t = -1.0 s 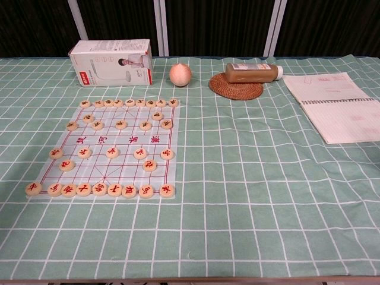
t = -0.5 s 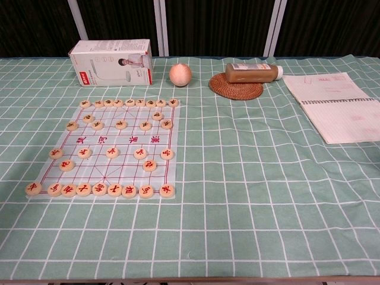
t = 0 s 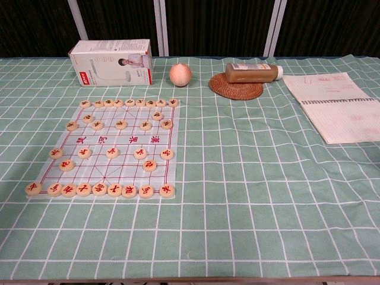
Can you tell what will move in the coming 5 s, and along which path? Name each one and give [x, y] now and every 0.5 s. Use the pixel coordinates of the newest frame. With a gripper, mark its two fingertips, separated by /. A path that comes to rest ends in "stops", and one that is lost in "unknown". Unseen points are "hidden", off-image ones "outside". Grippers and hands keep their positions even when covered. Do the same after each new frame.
gripper with orange fingertips: outside outside outside outside [32, 120]/[21, 137] [49, 136]/[39, 148] [57, 142]/[48, 154] [60, 145]/[52, 156] [60, 146]/[52, 157] [63, 150]/[56, 160] [62, 150]/[56, 157]

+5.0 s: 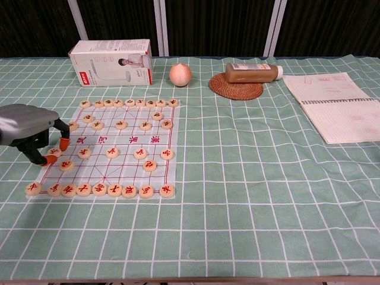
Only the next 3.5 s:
round wooden chess piece with red character: [55, 153] [54, 141] [57, 139] [61, 140] [63, 143] stops
gripper with orange fingertips: [62, 150]/[56, 157] [62, 138]/[56, 145] [65, 136]/[59, 144] [68, 138]/[63, 145] [70, 140]/[65, 147] [72, 130]/[64, 142] [66, 99]/[56, 116] outside

